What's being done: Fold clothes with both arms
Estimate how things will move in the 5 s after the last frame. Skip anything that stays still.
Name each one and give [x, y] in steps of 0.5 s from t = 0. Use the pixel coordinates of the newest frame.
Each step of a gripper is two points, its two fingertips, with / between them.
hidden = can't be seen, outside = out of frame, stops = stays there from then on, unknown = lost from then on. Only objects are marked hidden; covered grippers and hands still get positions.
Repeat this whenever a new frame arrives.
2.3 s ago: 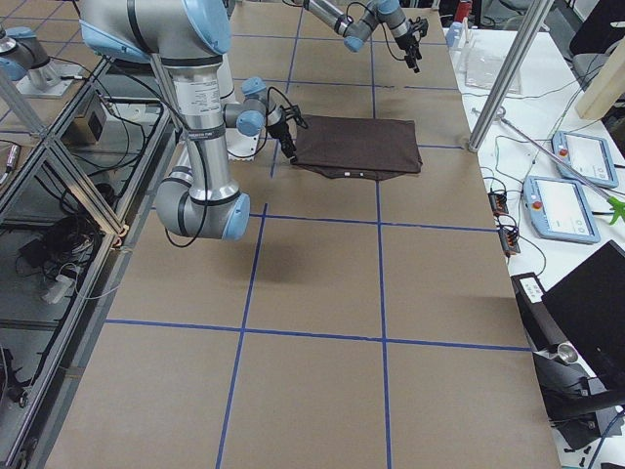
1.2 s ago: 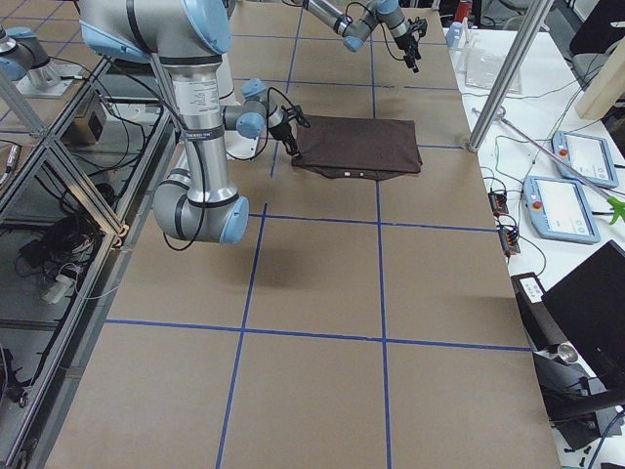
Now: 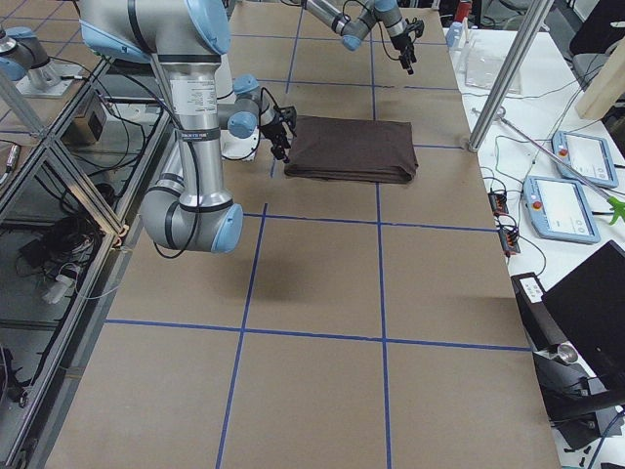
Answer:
robot's left gripper: [414, 65]/[411, 76] [408, 65]/[405, 75] [406, 68]/[403, 78] [405, 68]/[402, 78] [405, 68]/[401, 78] [405, 68]/[401, 78] [400, 68]/[398, 76] [356, 76]/[353, 80] [316, 93]/[319, 94] [305, 107]/[308, 108] [300, 115]/[302, 117]
robot's right gripper: [289, 151]/[288, 163] [301, 150]/[301, 165] [302, 158]/[304, 171] [300, 163]/[303, 175] [303, 169]/[307, 180] [305, 185]/[309, 195] [317, 176]/[320, 190] [317, 156]/[314, 176] [313, 141]/[306, 162] stops

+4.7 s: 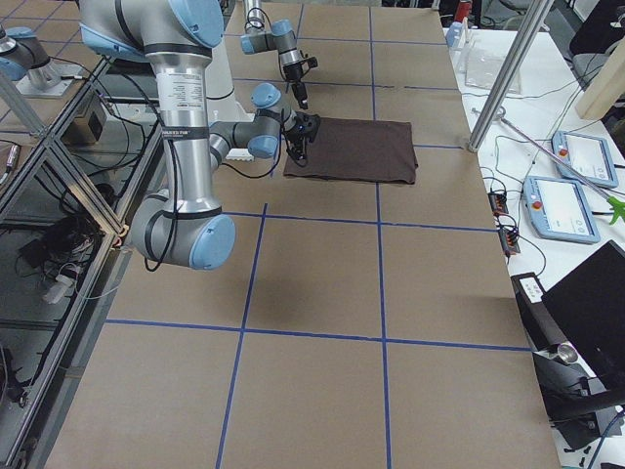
robot's left gripper: [303, 110]/[306, 111] [299, 116]/[302, 118] stops
robot's right gripper: [313, 136]/[305, 158] [313, 136]/[305, 158] [313, 136]/[306, 158] [313, 136]/[306, 158] [313, 137]/[306, 158] [313, 137]/[306, 159] [313, 137]/[306, 159] [312, 137]/[304, 158] [302, 140]/[291, 157] [299, 149]/[288, 161] [299, 155]/[287, 167]

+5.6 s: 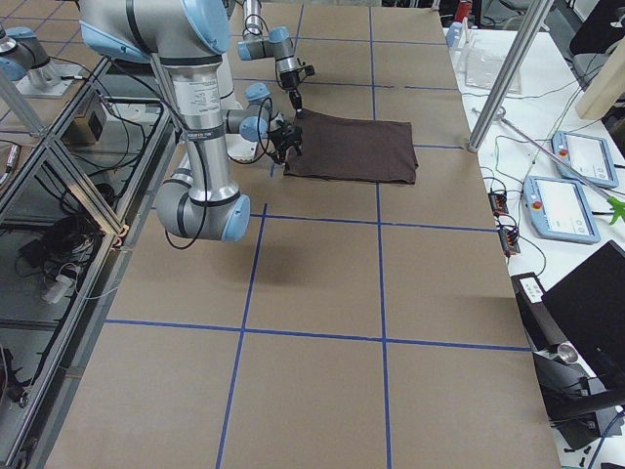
dark brown shirt: [351, 149] [351, 149] [351, 148] [346, 144] [341, 140] [342, 139] [343, 138] [345, 139] stops
robot's left gripper: [300, 120]/[301, 120] [300, 120]/[301, 120] [300, 120]/[300, 120] [300, 117]/[300, 117] [290, 85]/[290, 85] [300, 84]/[300, 84] [338, 89]/[338, 89] [359, 101]/[359, 101] [364, 111]/[364, 111] [366, 108]/[366, 111] [370, 89]/[369, 98]
robot's right gripper: [300, 156]/[289, 168] [302, 156]/[291, 167] [302, 156]/[299, 159] [302, 152]/[301, 153] [291, 127]/[290, 128] [296, 124]/[295, 125] [331, 124]/[330, 125] [352, 138]/[351, 139] [356, 143]/[355, 144] [358, 142]/[355, 146] [354, 129]/[345, 143]

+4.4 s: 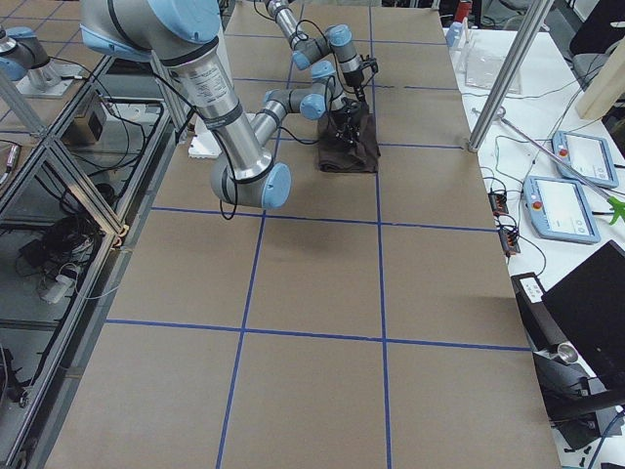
robot's left gripper: [365, 111]/[365, 113] [369, 91]/[369, 100] [370, 88]/[369, 97] [370, 88]/[369, 97] [370, 88]/[369, 96] [368, 93]/[367, 102] [364, 106]/[364, 116] [371, 108]/[371, 120] [389, 89]/[388, 103] [399, 75]/[397, 88] [385, 49]/[380, 61]
robot's right gripper: [357, 144]/[356, 146] [357, 130]/[349, 143] [345, 132]/[340, 147] [358, 141]/[355, 155] [390, 159]/[388, 171] [412, 155]/[411, 170] [406, 150]/[406, 166] [406, 150]/[405, 166] [405, 152]/[405, 168] [400, 150]/[400, 168] [385, 167]/[388, 187]

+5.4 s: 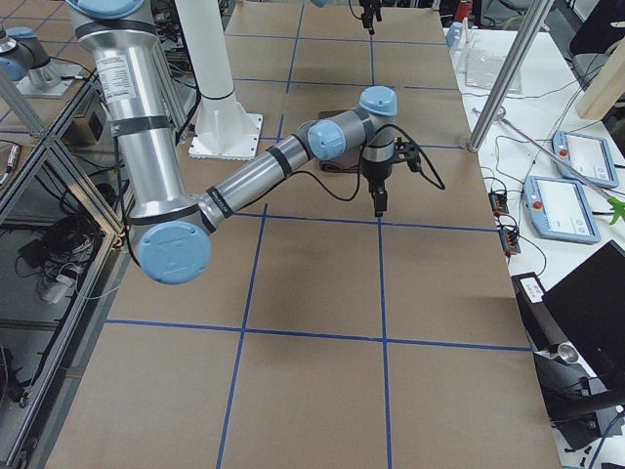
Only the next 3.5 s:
robot's left gripper: [379, 16]/[371, 28] outside outside/[342, 2] outside/[338, 2] stops
robot's right gripper: [368, 204]/[374, 228] [334, 260]/[335, 289] [316, 277]/[309, 310] [300, 286]/[294, 319] [298, 287]/[292, 320] stops

